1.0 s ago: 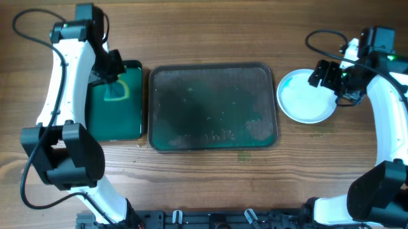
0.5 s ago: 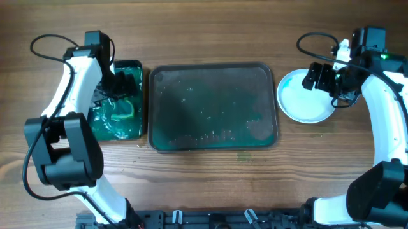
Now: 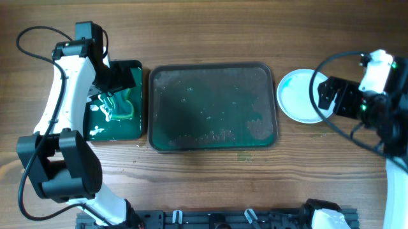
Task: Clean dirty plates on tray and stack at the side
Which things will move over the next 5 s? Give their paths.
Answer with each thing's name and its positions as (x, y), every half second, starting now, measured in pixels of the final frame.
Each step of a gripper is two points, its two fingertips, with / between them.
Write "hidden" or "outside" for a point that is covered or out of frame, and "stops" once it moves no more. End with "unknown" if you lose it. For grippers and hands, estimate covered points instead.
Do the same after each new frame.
robot's left gripper: (100, 96)/(130, 86) (100, 96)/(130, 86) (100, 96)/(130, 86) (100, 96)/(130, 86) (100, 96)/(130, 86) (100, 96)/(130, 86) (91, 61)/(123, 51) (103, 110)/(138, 111) (103, 123)/(137, 122) stops
robot's right gripper: (320, 87)/(358, 95) (321, 91)/(358, 100) (303, 79)/(342, 75) (282, 122)/(315, 114) (284, 121)/(320, 113) stops

